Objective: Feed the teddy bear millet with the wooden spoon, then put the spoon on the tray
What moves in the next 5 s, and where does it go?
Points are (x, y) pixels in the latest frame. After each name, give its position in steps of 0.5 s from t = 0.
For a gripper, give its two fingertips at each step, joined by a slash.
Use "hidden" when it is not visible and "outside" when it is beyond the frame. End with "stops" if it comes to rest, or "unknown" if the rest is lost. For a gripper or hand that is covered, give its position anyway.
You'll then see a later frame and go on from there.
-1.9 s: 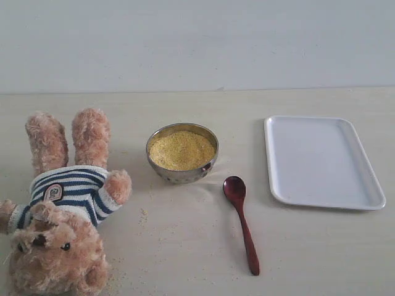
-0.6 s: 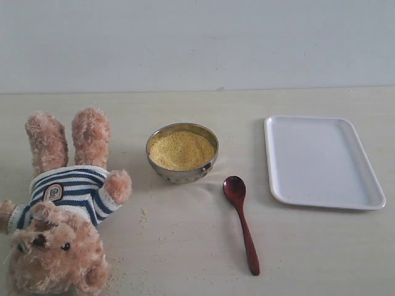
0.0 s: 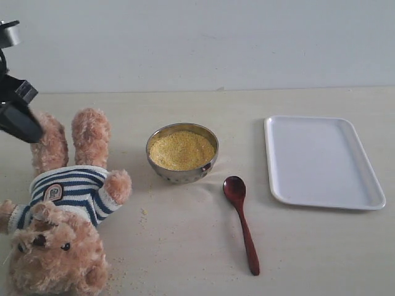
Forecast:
teddy bear in striped sweater: (64, 206) (64, 206) (64, 206) (64, 206) (64, 206) (64, 206) (64, 206) (64, 206) (64, 206) (67, 204) (75, 202)
robot's left gripper: (30, 137)/(32, 137) (77, 150)/(58, 176) (37, 135)/(34, 170) (31, 178)/outside (73, 145)/(41, 190) (85, 150)/(58, 199) (75, 120)/(35, 166) (59, 160)/(5, 190) (67, 181)/(14, 208) (80, 174)/(30, 195) (98, 181)/(52, 200)

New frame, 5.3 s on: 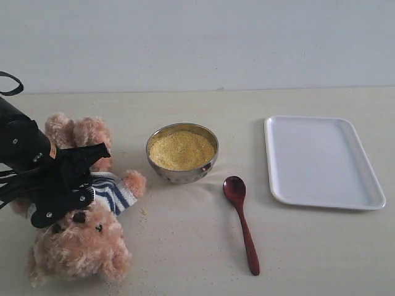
teddy bear in striped sweater: (80, 201) (101, 169) (70, 149) (59, 164) (64, 168) (74, 160) (83, 154) (85, 153) (81, 153) stops
robot's left gripper: (93, 184)/(68, 196) (88, 158)/(86, 177) (59, 165)/(74, 176) (50, 180)/(68, 185) (64, 180)/(83, 183) (45, 170)/(100, 182) (27, 132)/(87, 135) (20, 144)/(76, 141) (49, 164)/(98, 162) (66, 153)/(68, 153) (34, 140)/(81, 138)

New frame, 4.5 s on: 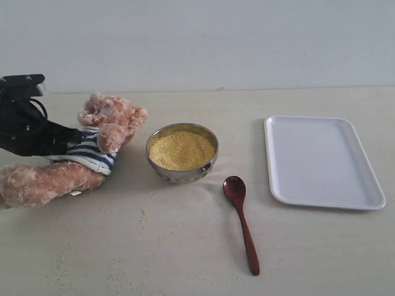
teddy bear in striped sweater: (77, 152) (78, 153) (80, 153) (73, 149) (57, 147) (55, 160) (56, 170) (57, 177) (57, 178) (57, 178) (57, 184)
robot's left gripper: (66, 153)/(68, 153) (34, 140)/(81, 138) (52, 169)/(99, 165) (74, 168)/(92, 166) (33, 151)/(50, 146) (28, 166)/(44, 159) (38, 184)/(54, 180) (38, 183)/(54, 180) (38, 183)/(54, 180) (38, 183)/(54, 180) (38, 191)/(54, 188)
robot's right gripper: outside outside outside outside outside outside outside outside outside (355, 142)/(356, 142) (268, 195)/(269, 194)

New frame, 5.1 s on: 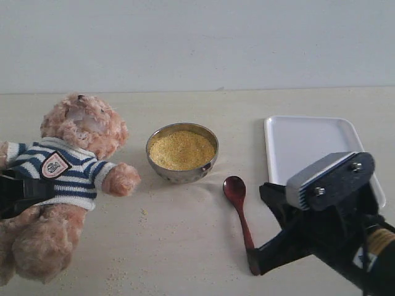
dark red wooden spoon: (242, 221) (242, 221) (242, 221) (242, 221) (242, 221) (242, 221) (248, 220) (250, 197) (268, 152) (261, 86) (244, 50)
robot's left gripper: (38, 191)/(54, 188) (38, 191)/(54, 188) (38, 191)/(54, 188) (39, 191)/(56, 188) (42, 191)/(58, 188) (45, 191)/(61, 188) stops
robot's right gripper: (263, 193)/(264, 192) (258, 235)/(260, 234) (229, 243)/(264, 226) (237, 256)/(272, 244) (239, 249)/(274, 237) (237, 253)/(262, 245) (252, 251)/(264, 248) (254, 231)/(266, 227) (283, 189)/(295, 183) (327, 72)/(339, 63) (268, 73)/(276, 63)

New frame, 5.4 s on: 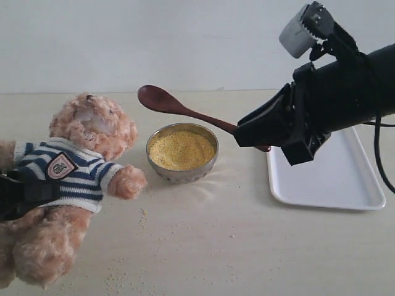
teddy bear in striped sweater: (60, 186) (57, 186) (53, 186) (52, 186) (52, 186) (52, 186) (52, 186) (52, 186) (53, 188) (55, 189) (71, 211)
dark red wooden spoon: (199, 117) (217, 114) (230, 114) (225, 125) (219, 127) (216, 130) (215, 132) (202, 142) (201, 132) (207, 138) (189, 121)
robot's left gripper: (45, 191)/(61, 188) (34, 190)/(50, 188) (34, 190)/(50, 188) (32, 190)/(49, 188) (32, 190)/(48, 188) (32, 190)/(48, 188) (32, 190)/(48, 188) (32, 190)/(48, 188) (32, 192)/(49, 190) (36, 193)/(53, 191) (48, 212)/(64, 209)
robot's right gripper: (237, 136)/(242, 128) (228, 86)/(234, 82) (251, 123)/(254, 114) (242, 135)/(244, 125) (234, 127)/(235, 117) (232, 134)/(233, 124) (231, 136)/(232, 126) (216, 147)/(217, 137) (217, 139)/(220, 129) (229, 146)/(233, 137) (228, 123)/(233, 115)

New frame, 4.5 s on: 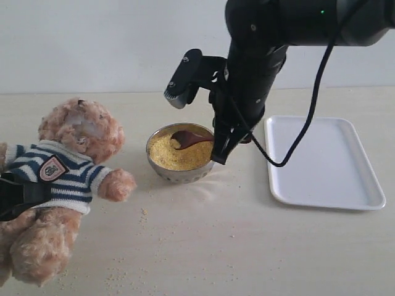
teddy bear in striped sweater: (54, 188) (70, 209) (81, 221) (81, 216) (82, 211) (82, 210) (82, 210) (82, 210) (83, 198) (81, 176) (78, 165)
dark red wooden spoon: (208, 139) (190, 122) (174, 112) (164, 113) (154, 114) (150, 116) (148, 117) (146, 119) (174, 100) (201, 104) (203, 128)
robot's left gripper: (35, 192)/(51, 190) (46, 208)/(62, 206) (69, 231)/(83, 229) (73, 220)/(86, 219) (71, 210)/(84, 209) (71, 210)/(84, 209) (71, 210)/(84, 209) (71, 210)/(84, 209) (71, 210)/(84, 208) (70, 169)/(84, 166) (70, 170)/(84, 165)
robot's right gripper: (226, 145)/(230, 135) (228, 125)/(233, 116) (171, 121)/(176, 110) (162, 121)/(165, 109) (177, 120)/(179, 107) (173, 130)/(172, 117) (171, 125)/(169, 112) (174, 123)/(173, 110) (200, 94)/(204, 81) (226, 101)/(232, 92) (217, 130)/(222, 121)

